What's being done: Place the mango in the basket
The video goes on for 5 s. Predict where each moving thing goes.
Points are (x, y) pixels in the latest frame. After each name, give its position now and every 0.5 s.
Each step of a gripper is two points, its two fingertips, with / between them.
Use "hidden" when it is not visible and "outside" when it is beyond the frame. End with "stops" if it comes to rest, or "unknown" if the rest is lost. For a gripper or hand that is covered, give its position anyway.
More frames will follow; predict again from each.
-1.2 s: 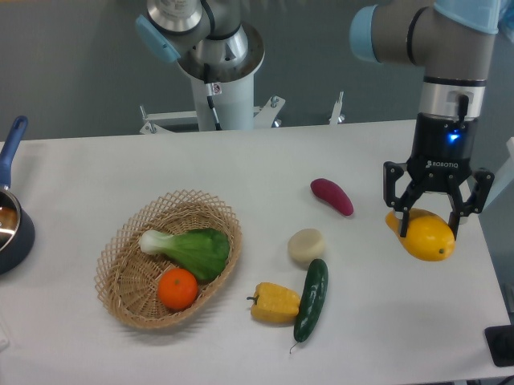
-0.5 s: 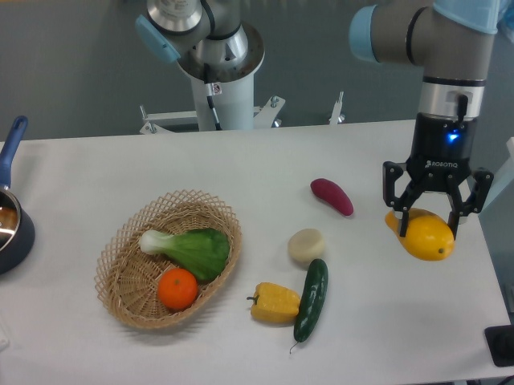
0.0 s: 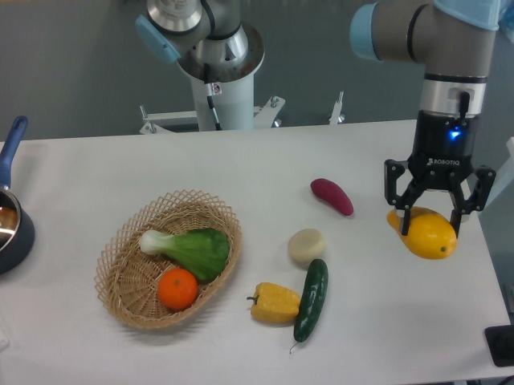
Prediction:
yellow mango: (426, 233) (413, 242) (384, 256) (321, 261) (242, 255) (185, 259) (160, 267) (135, 275) (135, 280) stops
gripper: (446, 236)/(408, 233) (437, 243)/(400, 239) (405, 266)/(370, 262) (339, 269)/(307, 265) (254, 258)/(225, 252) (182, 261)/(153, 256) (147, 267)/(118, 261) (140, 280)/(110, 274) (154, 280)/(106, 271) (242, 266)/(192, 263) (389, 228)/(334, 225)

